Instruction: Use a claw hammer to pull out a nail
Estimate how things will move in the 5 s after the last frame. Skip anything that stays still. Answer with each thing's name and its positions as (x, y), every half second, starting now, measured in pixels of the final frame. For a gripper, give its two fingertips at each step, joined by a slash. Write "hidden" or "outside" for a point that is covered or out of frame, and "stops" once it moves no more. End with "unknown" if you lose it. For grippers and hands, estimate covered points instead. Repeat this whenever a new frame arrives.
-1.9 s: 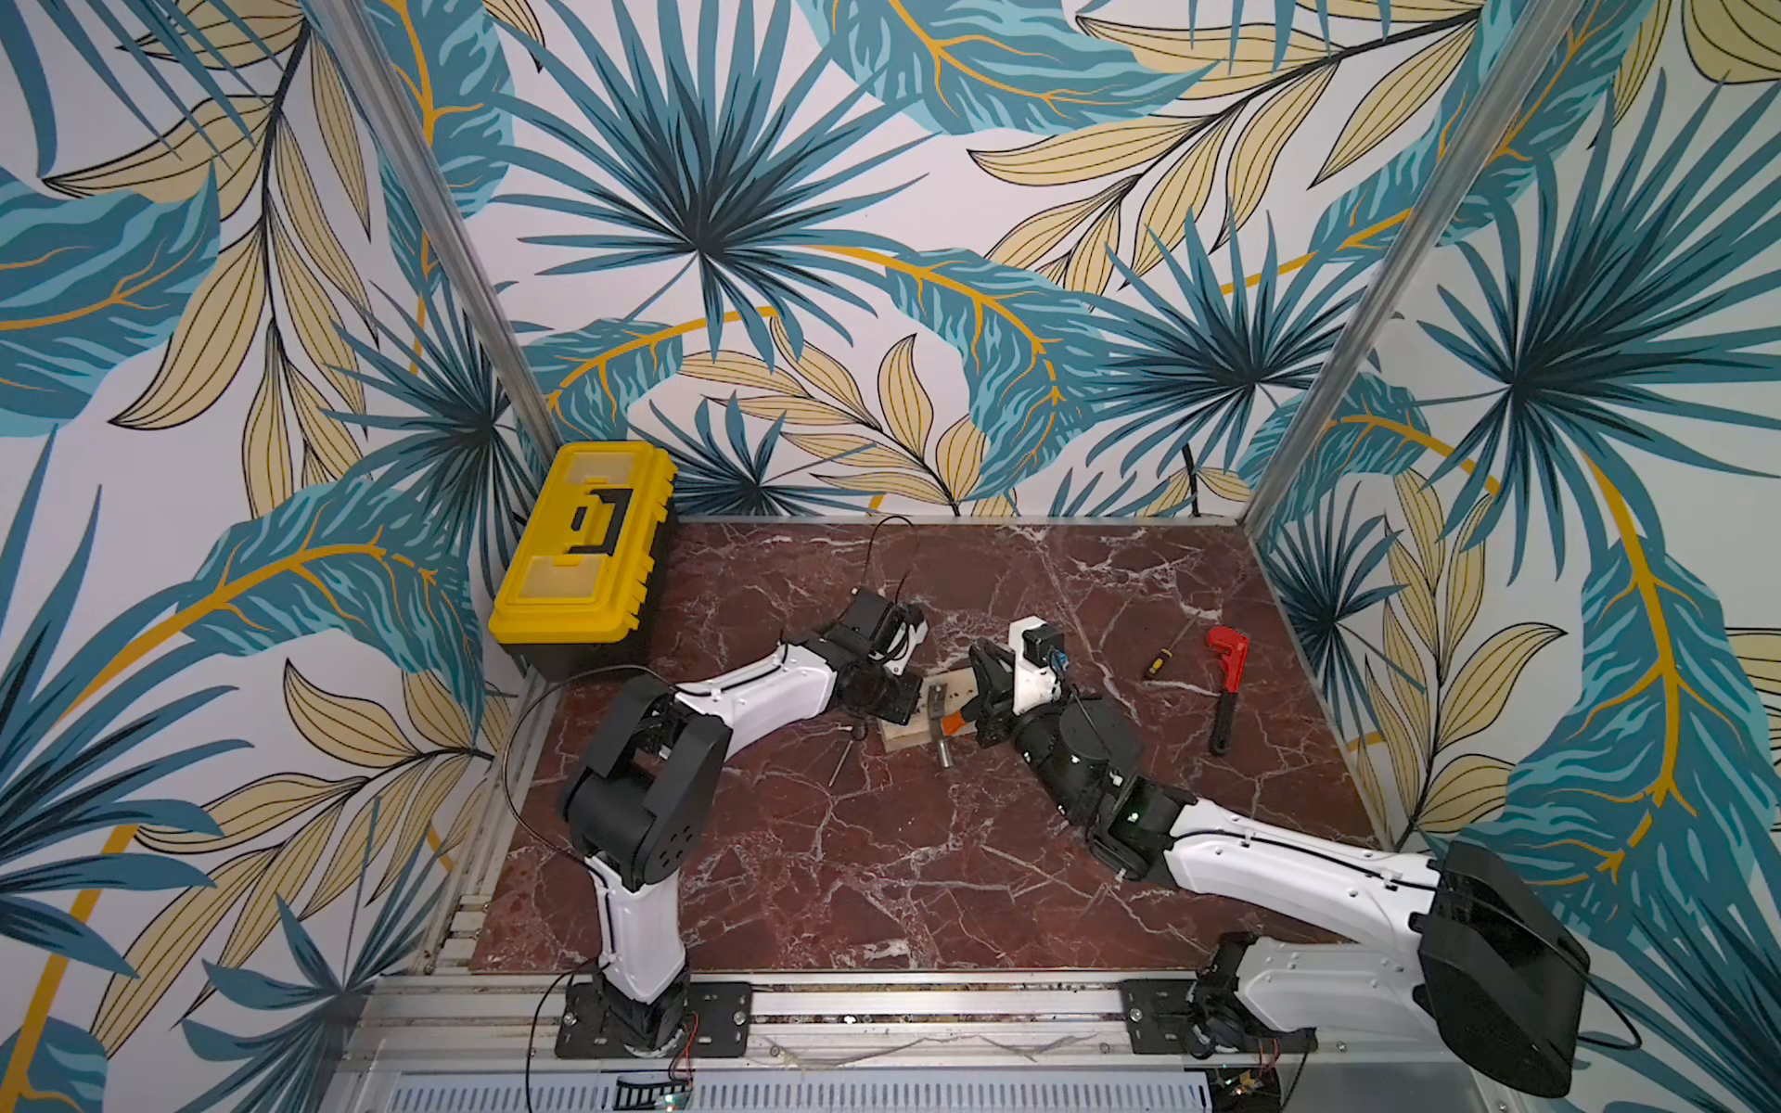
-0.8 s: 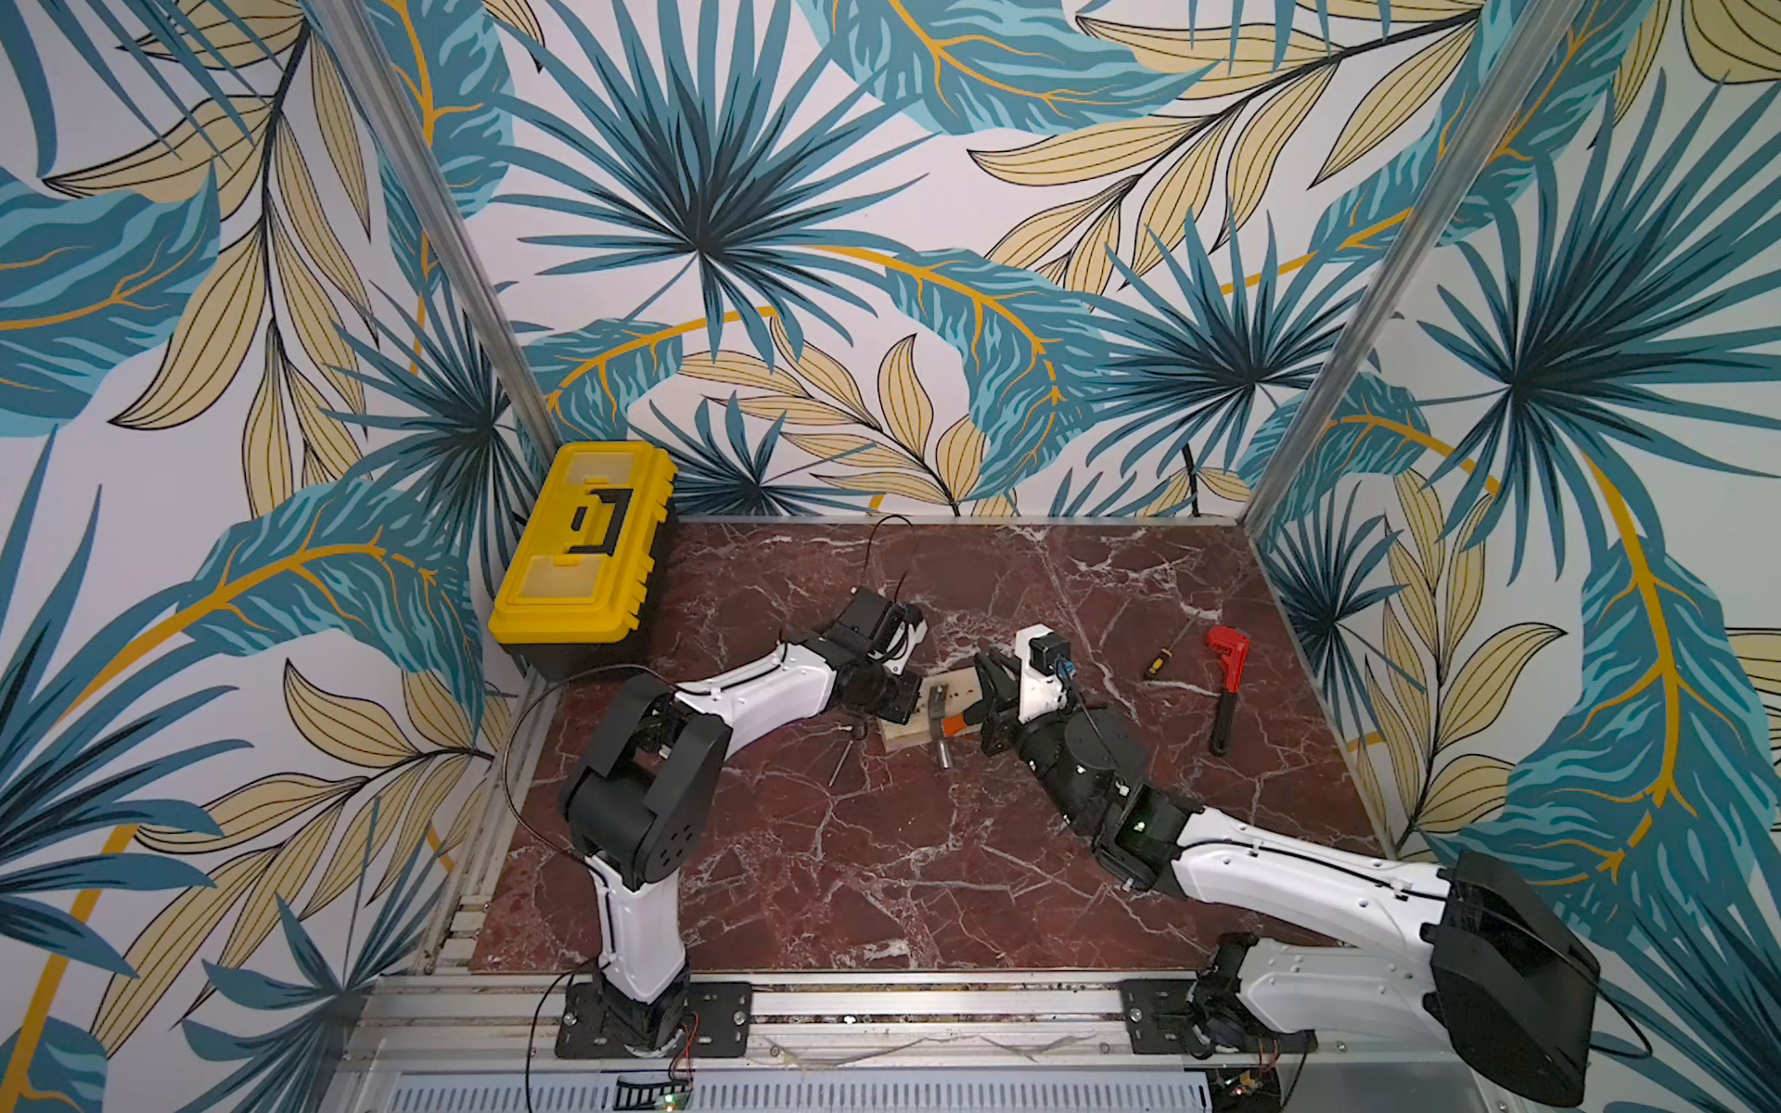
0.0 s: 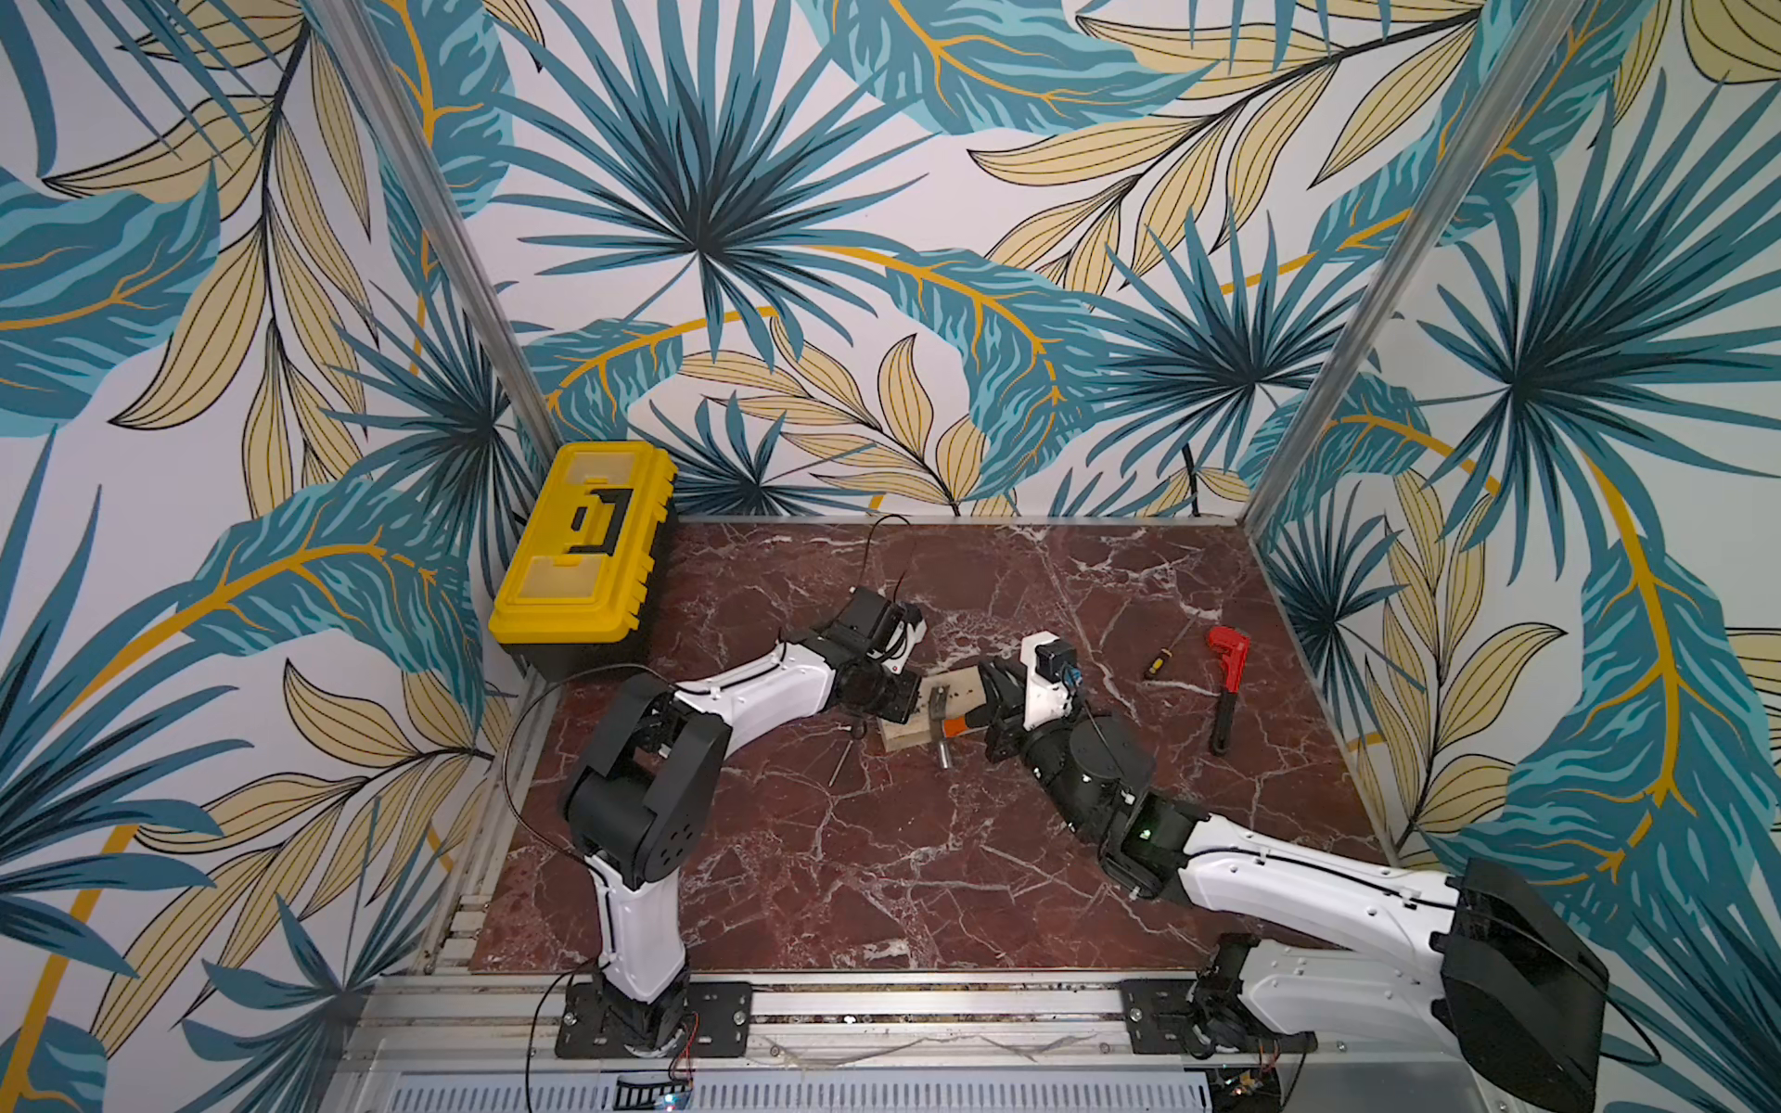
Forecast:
claw hammer with orange and black handle: (974, 721) (977, 723) (980, 729) (986, 732) (997, 739) (1047, 761) (1063, 766) (1059, 770) (1027, 769) (1005, 775) (1007, 778)
left gripper: (902, 723)/(916, 696) (902, 723)/(916, 696) (902, 723)/(916, 696) (902, 723)/(916, 696) (902, 723)/(916, 695) (906, 719)/(920, 693) (896, 716)/(910, 690) (879, 724)/(894, 700) (874, 780)/(891, 759) (899, 819)/(918, 802) (913, 821)/(930, 807)
right gripper: (996, 729)/(991, 701) (999, 732)/(993, 704) (1008, 738)/(1002, 710) (1013, 746)/(1008, 718) (1024, 752)/(1018, 725) (1064, 768)/(1053, 742) (1079, 767)/(1067, 744) (1082, 760)/(1068, 741) (1066, 737)/(1050, 720) stops

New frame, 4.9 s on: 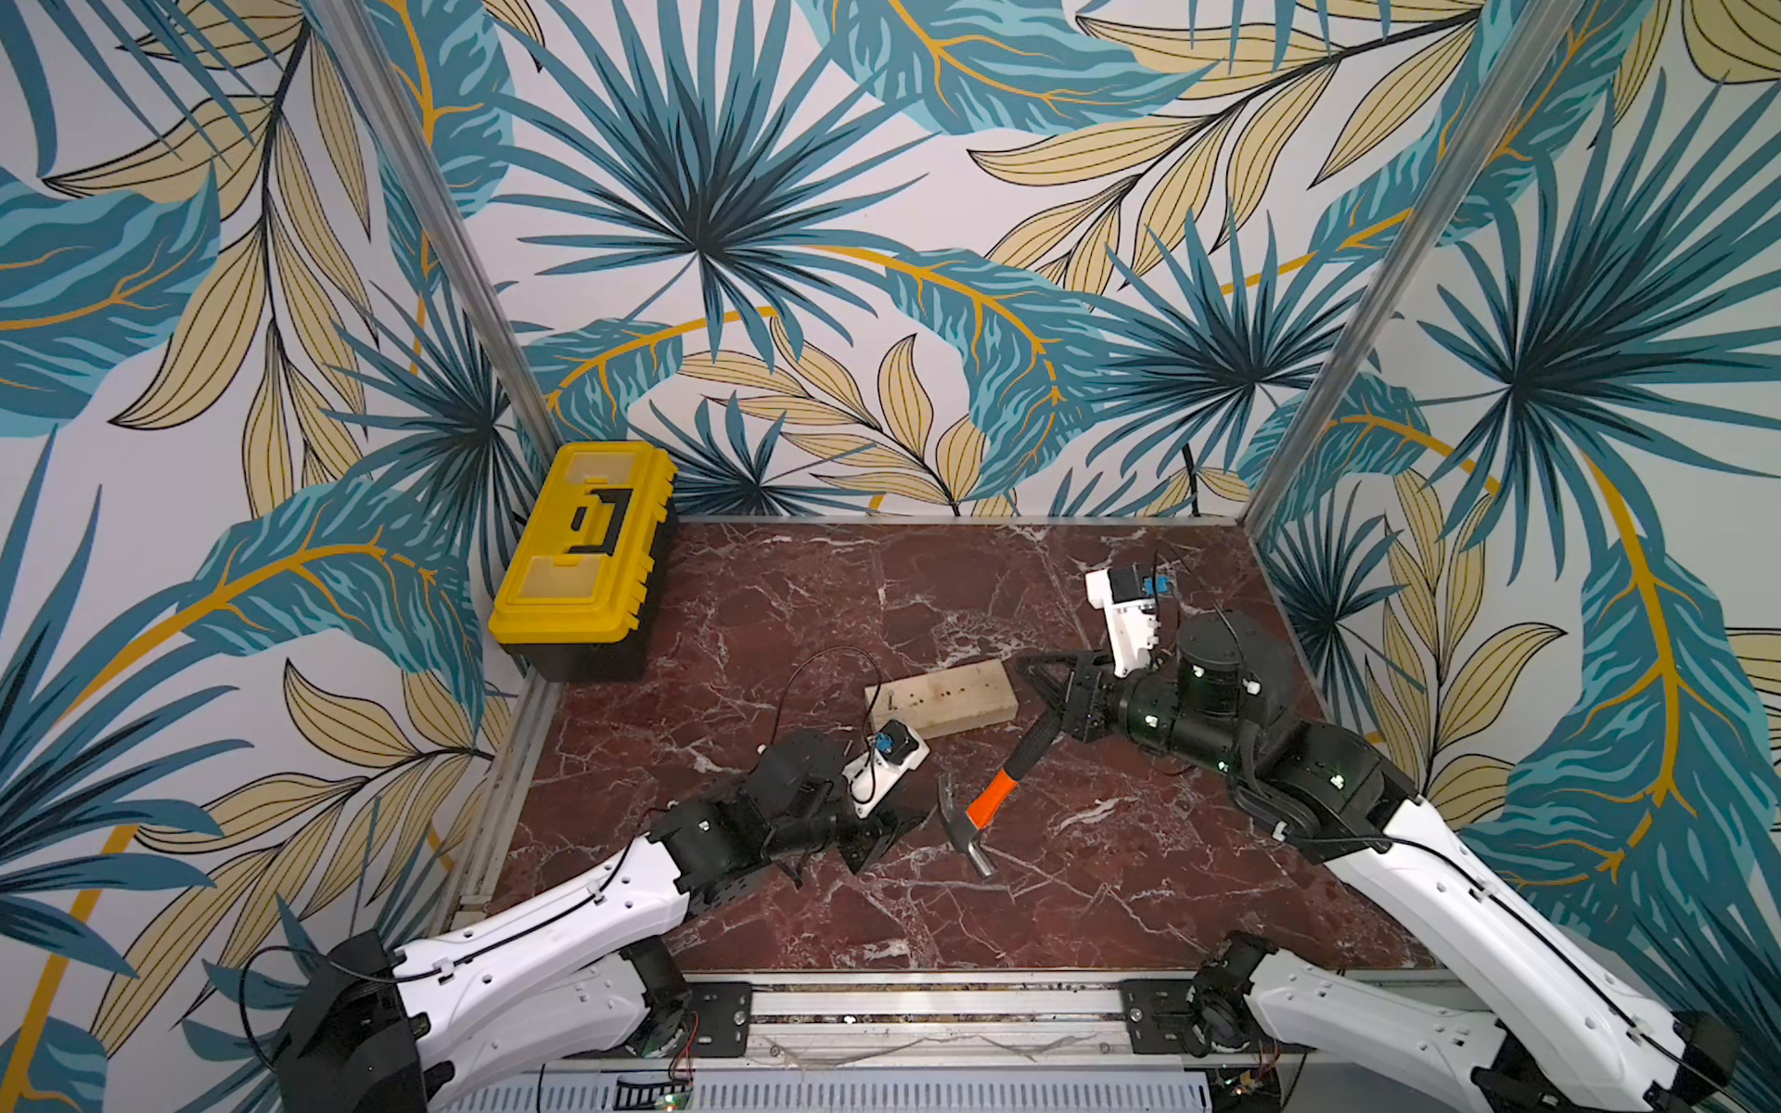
claw hammer with orange and black handle: (1007, 779) (1005, 774) (1005, 774) (1005, 774) (1002, 779) (1014, 774) (1024, 771) (1024, 771) (1024, 773) (1034, 770) (1051, 764)
left gripper: (913, 821)/(930, 807) (913, 823)/(930, 809) (924, 829)/(938, 815) (927, 824)/(938, 812) (918, 818)/(930, 807) (872, 812)/(883, 795) (833, 806)/(844, 785) (823, 801)/(834, 785) (817, 801)/(829, 785) (824, 779)/(835, 760) (839, 744)/(848, 722)

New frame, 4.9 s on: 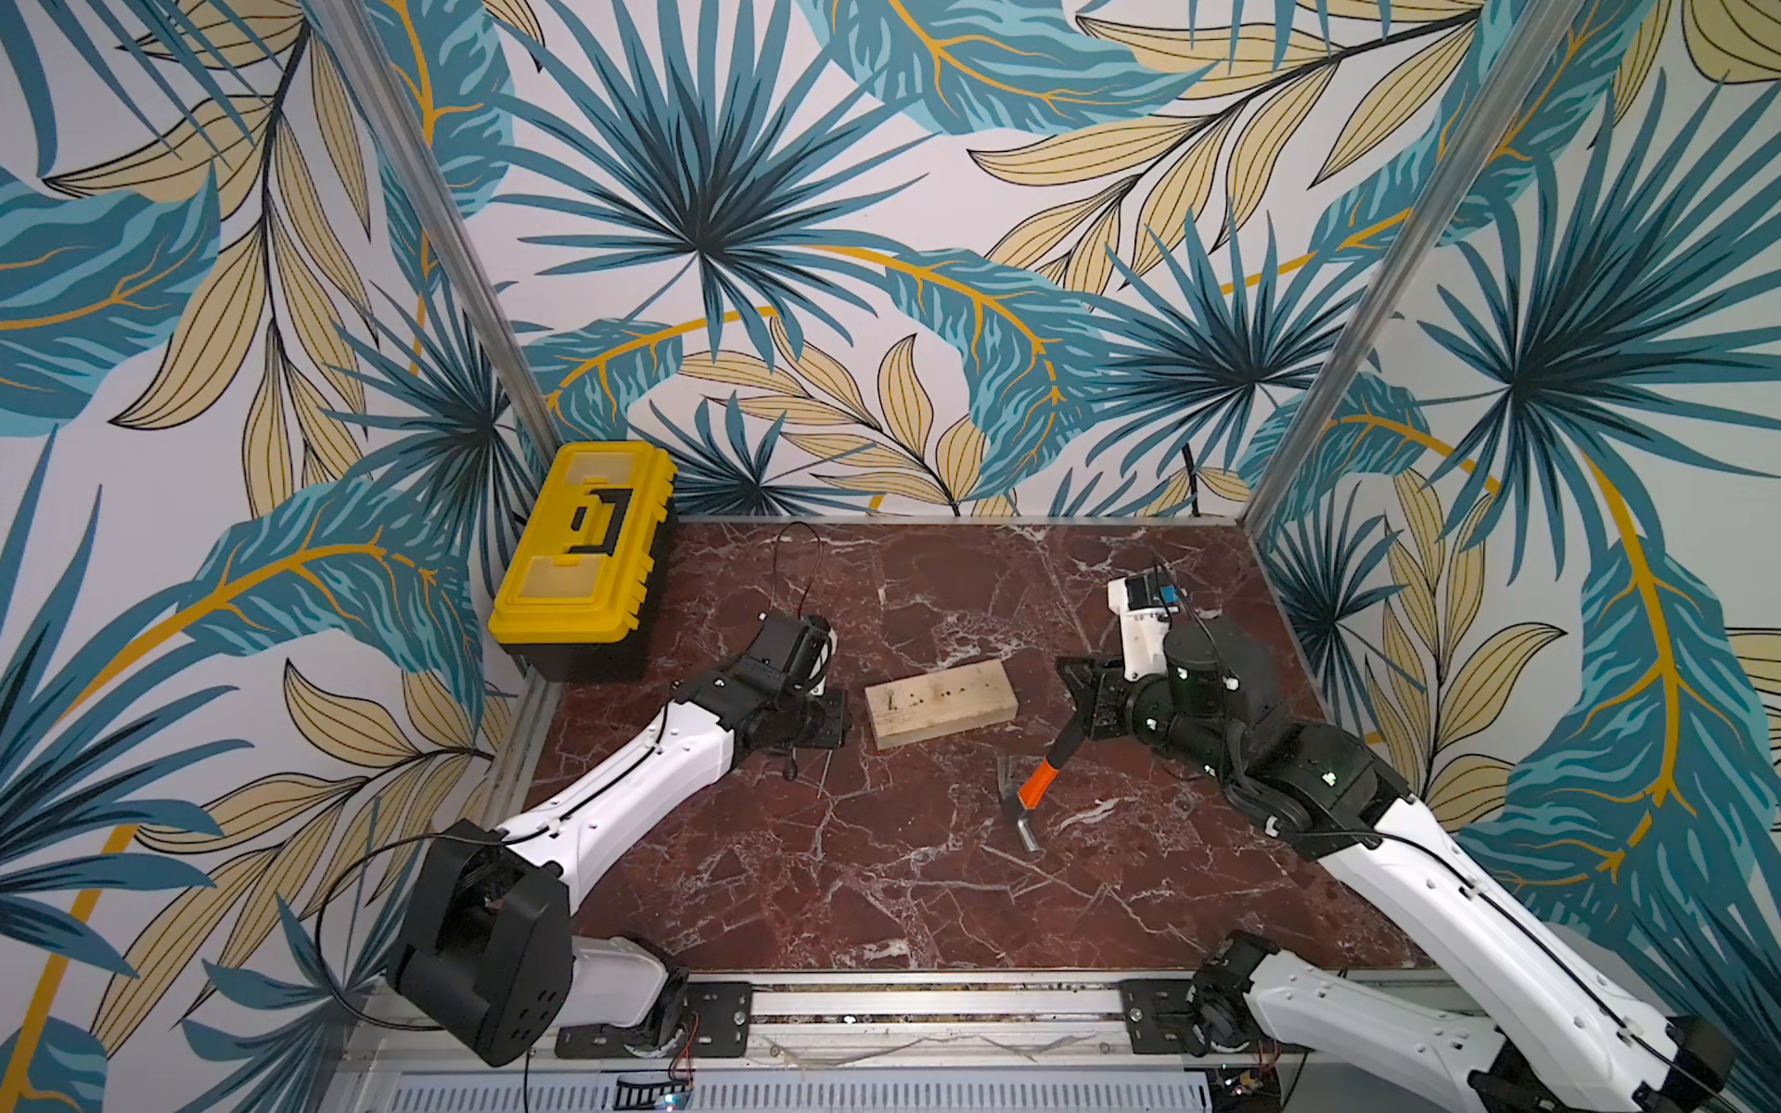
claw hammer with orange and black handle: (1049, 765) (1064, 760) (1070, 759) (1067, 763) (1066, 765) (1068, 763) (1072, 761) (1074, 756) (1069, 725) (1063, 692) (1074, 712)
wooden block with nails: (943, 701) (943, 701) (944, 702) (945, 705) (953, 713) (969, 719) stops
left gripper: (838, 746)/(846, 723) (850, 731)/(859, 711) (861, 721)/(870, 703) (869, 717)/(880, 700) (894, 737)/(905, 720) (939, 775)/(952, 756) (930, 739)/(942, 722) (929, 747)/(941, 728) (959, 780)/(971, 759) (966, 776)/(980, 754) (956, 689)/(968, 672)
right gripper: (1088, 723)/(1071, 710) (1092, 725)/(1075, 713) (1092, 728)/(1076, 717) (1090, 732)/(1073, 721) (1088, 735)/(1071, 723) (1088, 735)/(1071, 723) (1092, 733)/(1075, 722) (1094, 728)/(1077, 717) (1086, 696)/(1069, 687) (1078, 662)/(1061, 655) (1100, 686)/(1084, 676)

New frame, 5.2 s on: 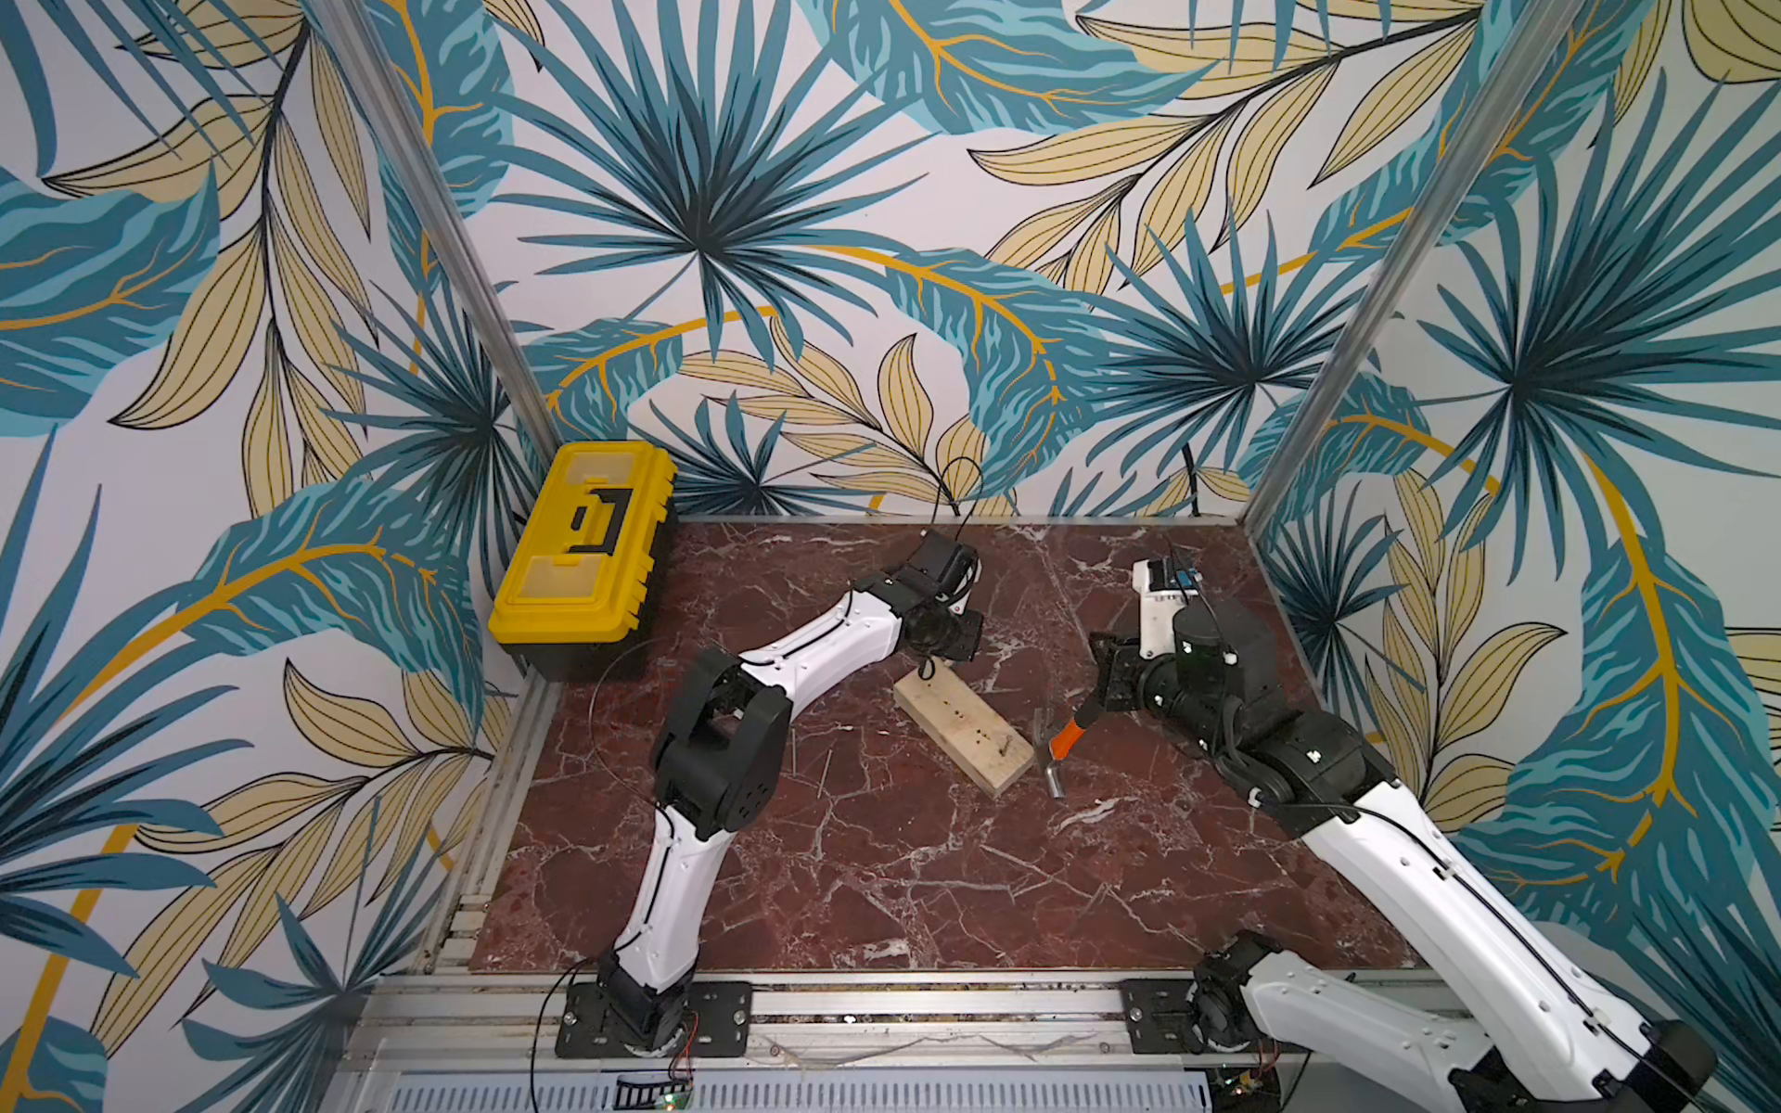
claw hammer with orange and black handle: (1080, 723) (1082, 746) (1082, 747) (1080, 748) (1073, 747) (1045, 732) (1017, 694) (1008, 680) (1001, 677) (999, 687) (988, 696)
left gripper: (963, 659)/(974, 646) (963, 668)/(974, 654) (943, 687)/(954, 674) (927, 704)/(938, 690) (918, 716)/(929, 699) (919, 723)/(928, 703) (958, 739)/(953, 715) (961, 732)/(955, 716) (951, 727)/(945, 713) (941, 737)/(935, 723) (927, 737)/(921, 726)
right gripper: (1110, 698)/(1094, 687) (1119, 715)/(1102, 701) (1118, 716)/(1101, 702) (1116, 718)/(1100, 704) (1111, 719)/(1095, 705) (1095, 704)/(1081, 687) (1085, 664)/(1072, 644) (1085, 655)/(1074, 636) (1086, 652)/(1075, 633) (1088, 657)/(1077, 637) (1071, 671)/(1063, 651)

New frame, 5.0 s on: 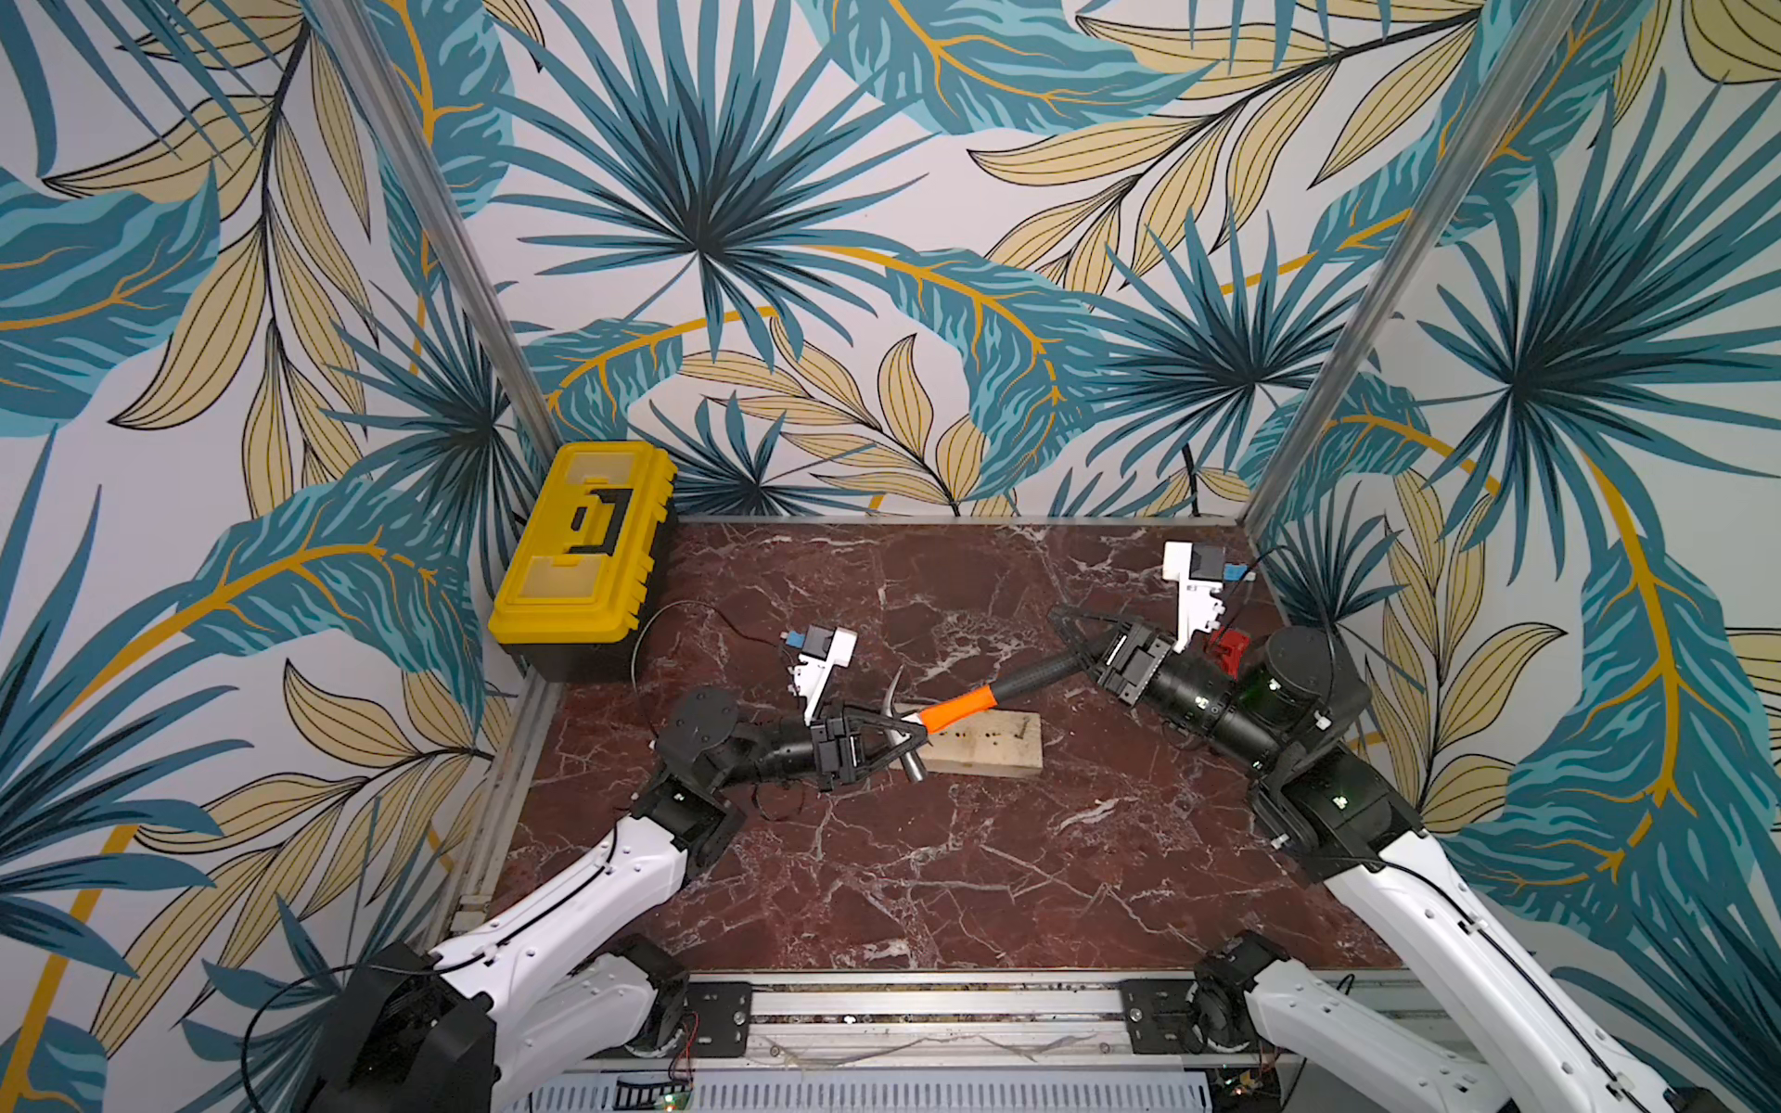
claw hammer with orange and black handle: (988, 696) (978, 687) (970, 680) (966, 674) (963, 669) (963, 668) (1009, 680) (1077, 703) (1099, 725) (1091, 735) (1083, 742)
left gripper: (927, 737)/(921, 726) (913, 728)/(907, 717) (902, 714)/(897, 703) (897, 705)/(891, 694) (891, 697)/(888, 683) (890, 696)/(888, 679) (897, 688)/(895, 672) (914, 687)/(911, 674) (959, 707)/(961, 695) (975, 738)/(985, 722) (976, 762)/(992, 741)
right gripper: (1071, 671)/(1063, 651) (1057, 669)/(1049, 648) (1050, 662)/(1041, 641) (1044, 660)/(1036, 638) (1039, 655)/(1030, 635) (1036, 654)/(1027, 634) (1073, 672)/(1063, 652) (1125, 694)/(1114, 676) (1136, 705)/(1124, 690) (1126, 708)/(1112, 695) (1115, 712)/(1101, 700)

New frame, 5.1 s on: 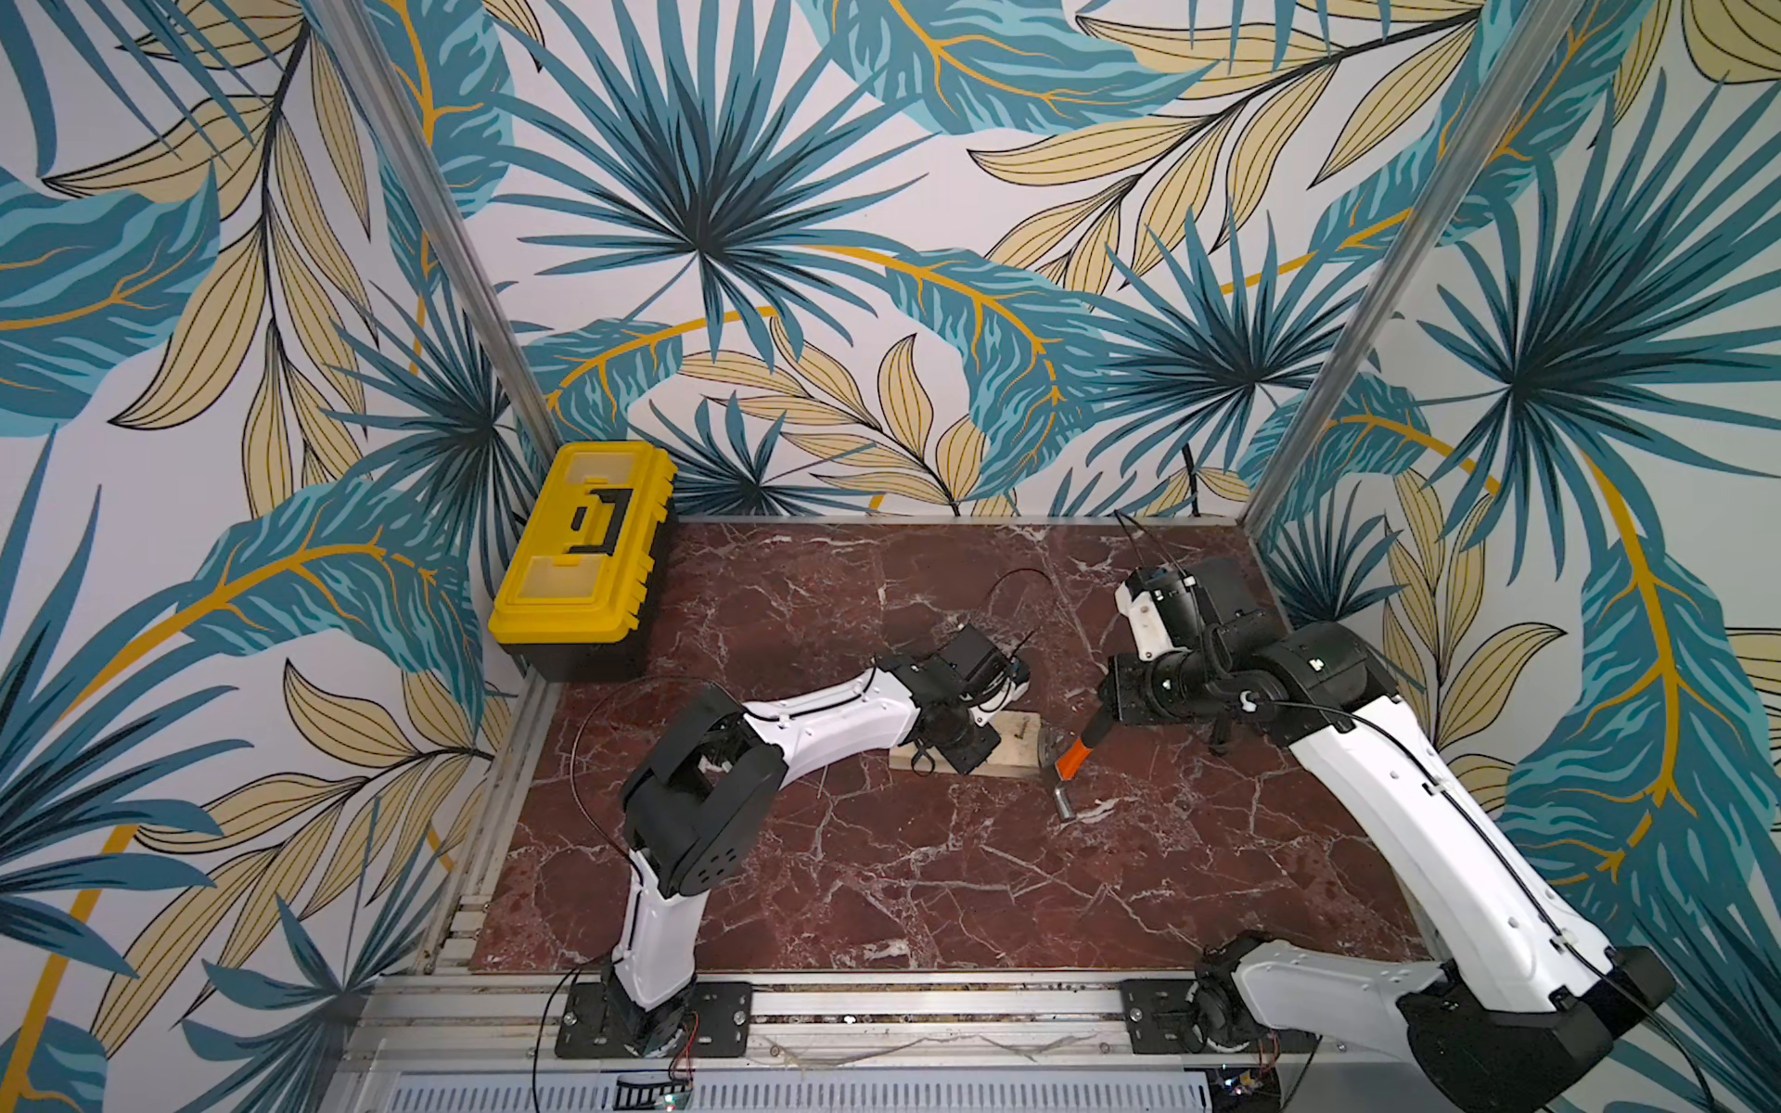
right gripper: (1113, 712)/(1099, 701) (1099, 710)/(1085, 698) (1090, 704)/(1074, 695) (1084, 697)/(1068, 689) (1083, 691)/(1066, 682) (1085, 703)/(1068, 692) (1088, 712)/(1071, 698) stops

